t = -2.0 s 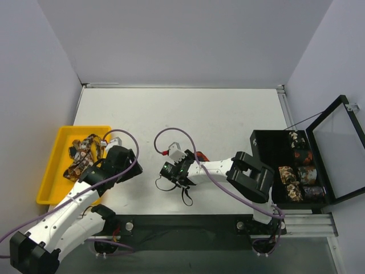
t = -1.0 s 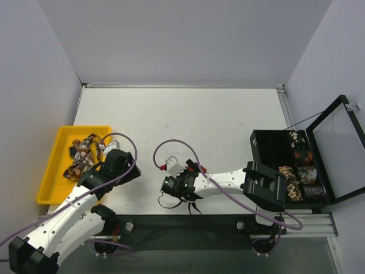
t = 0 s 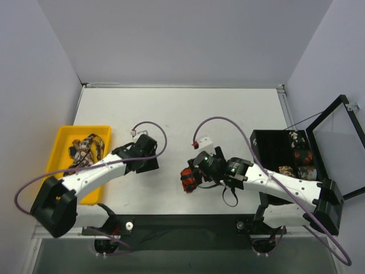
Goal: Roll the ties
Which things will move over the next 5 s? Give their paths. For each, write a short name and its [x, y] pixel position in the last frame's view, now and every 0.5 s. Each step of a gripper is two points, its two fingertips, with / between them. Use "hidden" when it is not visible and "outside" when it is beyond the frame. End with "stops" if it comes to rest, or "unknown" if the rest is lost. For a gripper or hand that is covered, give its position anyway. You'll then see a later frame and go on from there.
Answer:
left gripper: [159, 168]/[143, 172] [179, 165]/[165, 166] [185, 168]/[172, 169] [189, 169]/[175, 171] [184, 164]/[168, 167] [183, 171]/[173, 174] [187, 176]/[179, 180] [188, 177]/[182, 180] [189, 178]/[184, 181] [190, 178]/[184, 181] [184, 173]/[178, 177]
right gripper: [189, 162]/[199, 183] [204, 170]/[210, 192] [199, 169]/[202, 189] [196, 167]/[198, 186] [201, 167]/[202, 186] [207, 167]/[210, 176] [199, 166]/[208, 167] [194, 166]/[203, 169] [190, 169]/[198, 172] [188, 171]/[194, 173] [187, 169]/[194, 172]

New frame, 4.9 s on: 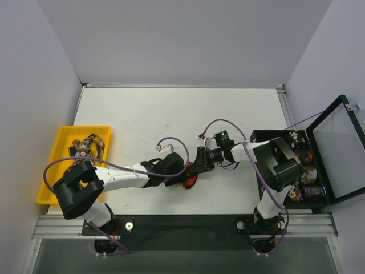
left gripper: [189, 178]/[183, 181] [172, 162]/[162, 167] [171, 168]/[159, 171] [177, 170]/[165, 172] [181, 170]/[169, 173] [176, 160]/[161, 165] [177, 174]/[165, 179] [180, 177]/[171, 181] [182, 178]/[174, 182] stops
right gripper: [187, 170]/[194, 173] [186, 167]/[194, 170] [198, 171]/[205, 173] [196, 175]/[197, 182] [193, 173]/[193, 179] [199, 174]/[202, 176] [194, 156]/[207, 152] [189, 159]/[201, 157] [186, 163]/[197, 162] [184, 166]/[193, 164] [183, 168]/[191, 165]

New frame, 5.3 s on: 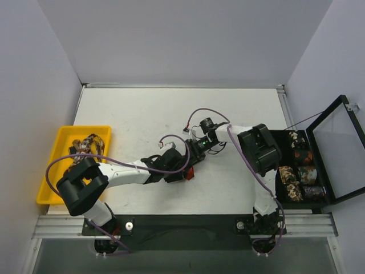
red and navy striped tie: [186, 168] [185, 169] [184, 170] [184, 170] [195, 165] [223, 148] [251, 132] [258, 132] [265, 134] [267, 137] [266, 137]
left gripper: [185, 178]/[175, 182] [171, 168]/[161, 172] [171, 169]/[162, 173] [177, 167]/[170, 172] [171, 167]/[163, 171] [152, 164]/[141, 168] [133, 161]/[120, 164] [132, 161]/[118, 165] stops
right gripper: [182, 168]/[190, 166] [179, 167]/[188, 168] [179, 167]/[187, 169] [179, 167]/[187, 169] [190, 162]/[197, 165] [219, 146]/[225, 152] [248, 129]/[253, 139] [256, 129]/[260, 138] [262, 130]/[267, 139] [264, 135]/[270, 141] [262, 137]/[268, 143]

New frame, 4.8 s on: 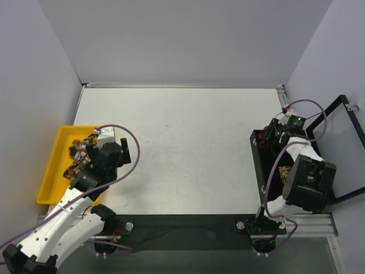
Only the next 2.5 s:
left gripper: [131, 162]/[117, 166] [131, 163]/[117, 166] [131, 163]/[117, 166] [129, 164]/[116, 167] [121, 162]/[106, 167] [107, 159]/[90, 167]
right gripper: [263, 136]/[269, 142] [261, 140]/[267, 144] [257, 142]/[269, 147] [257, 144]/[270, 148] [266, 153]/[280, 158] [279, 170]/[295, 175]

